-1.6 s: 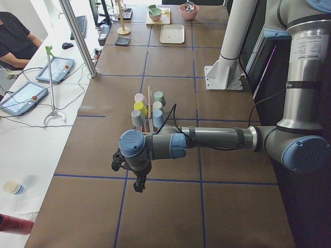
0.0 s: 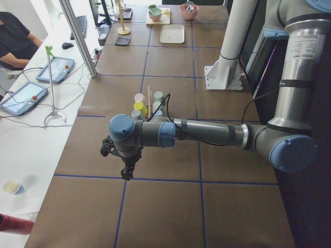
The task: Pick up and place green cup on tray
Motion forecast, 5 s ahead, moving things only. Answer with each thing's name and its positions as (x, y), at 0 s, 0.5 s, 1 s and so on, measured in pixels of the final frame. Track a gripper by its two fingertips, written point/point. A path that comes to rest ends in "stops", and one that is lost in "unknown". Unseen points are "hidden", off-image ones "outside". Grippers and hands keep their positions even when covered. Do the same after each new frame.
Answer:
robot's left gripper: (132, 177)/(140, 159) (130, 174)/(138, 156) (130, 173)/(138, 155) (130, 172)/(138, 154) (129, 170)/(138, 153) (128, 168)/(137, 151) (128, 167)/(137, 150) (126, 166)/(136, 149) stops
robot's right gripper: (164, 1)/outside (165, 8)/(166, 5) (169, 14)/(170, 11) (171, 22)/(172, 17) (173, 27)/(174, 23) stops

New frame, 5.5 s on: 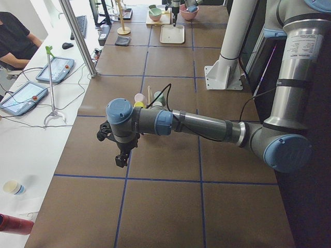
cream tray: (172, 34) (171, 34) (170, 34) (166, 33) (161, 31) (160, 41) (161, 56) (163, 70) (165, 74) (166, 77) (166, 77)
robot's left gripper: (126, 165)/(135, 148) (125, 164)/(135, 148) (125, 163)/(135, 146) (126, 163)/(135, 146) (126, 163)/(136, 146) (125, 161)/(135, 145) (125, 161)/(135, 144) (125, 161)/(135, 144) (125, 161)/(135, 144) (124, 158)/(134, 142) (121, 135)/(134, 122)
robot's right gripper: (174, 27)/(174, 25) (174, 27)/(174, 26) (174, 26)/(174, 26) (172, 22)/(172, 21) (165, 21)/(165, 21) (159, 32)/(159, 32) (163, 48)/(163, 47) (168, 59)/(169, 59) (170, 61)/(170, 61) (169, 60)/(170, 59) (163, 50)/(165, 47)

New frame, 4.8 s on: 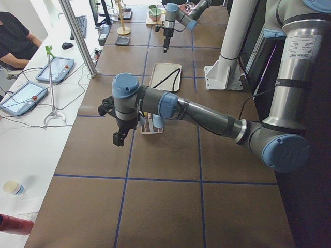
robot's left gripper: (122, 144)/(133, 130) (125, 118)/(140, 110) (136, 99)/(151, 96) (144, 85)/(158, 91) (156, 78)/(168, 88) (162, 77)/(172, 87) (162, 79)/(171, 89) (163, 84)/(169, 94) (162, 89)/(167, 98) (158, 91)/(163, 99) (155, 93)/(160, 101)
robot's right gripper: (165, 54)/(166, 51) (161, 44)/(162, 40) (158, 37)/(159, 31) (158, 28)/(158, 23) (159, 26)/(159, 21) stops

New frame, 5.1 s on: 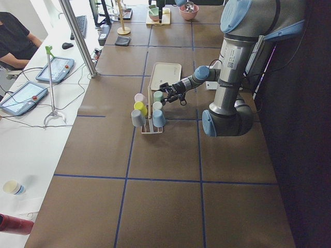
green cup: (160, 98) (160, 98) (160, 98) (159, 97) (159, 96) (158, 95) (158, 92) (158, 91) (158, 91) (158, 87) (157, 76)
robot's left gripper: (155, 94)/(160, 102) (155, 96)/(160, 104) (155, 98)/(160, 106) (153, 97)/(158, 105) (152, 98)/(156, 104) (151, 97)/(155, 103) (152, 92)/(155, 99) (151, 92)/(155, 98) (151, 92)/(155, 98) (152, 88)/(156, 95) (150, 77)/(154, 85)

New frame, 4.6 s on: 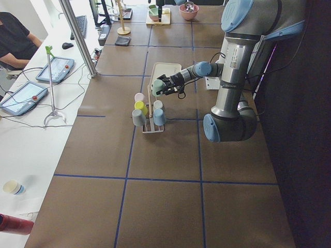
green cup: (158, 87) (157, 74) (157, 65) (158, 62) (159, 62) (160, 62) (160, 63) (161, 64) (161, 66) stops
robot's left gripper: (152, 87)/(156, 94) (150, 75)/(154, 83) (149, 63)/(153, 72) (151, 60)/(156, 67) (152, 63)/(158, 66) (151, 64)/(157, 67) (155, 64)/(161, 62) (157, 63)/(162, 59) (157, 67)/(162, 64) (157, 70)/(162, 67) (157, 72)/(162, 68)

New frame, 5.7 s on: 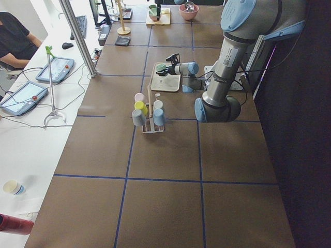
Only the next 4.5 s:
robot's left gripper: (157, 73)/(162, 69) (156, 73)/(163, 69) (157, 71)/(164, 66) (155, 59)/(163, 54) (143, 57)/(151, 53) (118, 70)/(129, 63) (107, 99)/(117, 88) (109, 124)/(116, 109) (118, 164)/(125, 146) (126, 179)/(130, 160)
robot's right gripper: (158, 21)/(158, 17) (158, 21)/(158, 17) (157, 21)/(158, 17) (157, 21)/(158, 16) (157, 20)/(157, 16) (157, 18)/(157, 14) (156, 17)/(156, 13) (154, 13)/(155, 10) (154, 8)/(153, 5) (158, 4)/(158, 1)

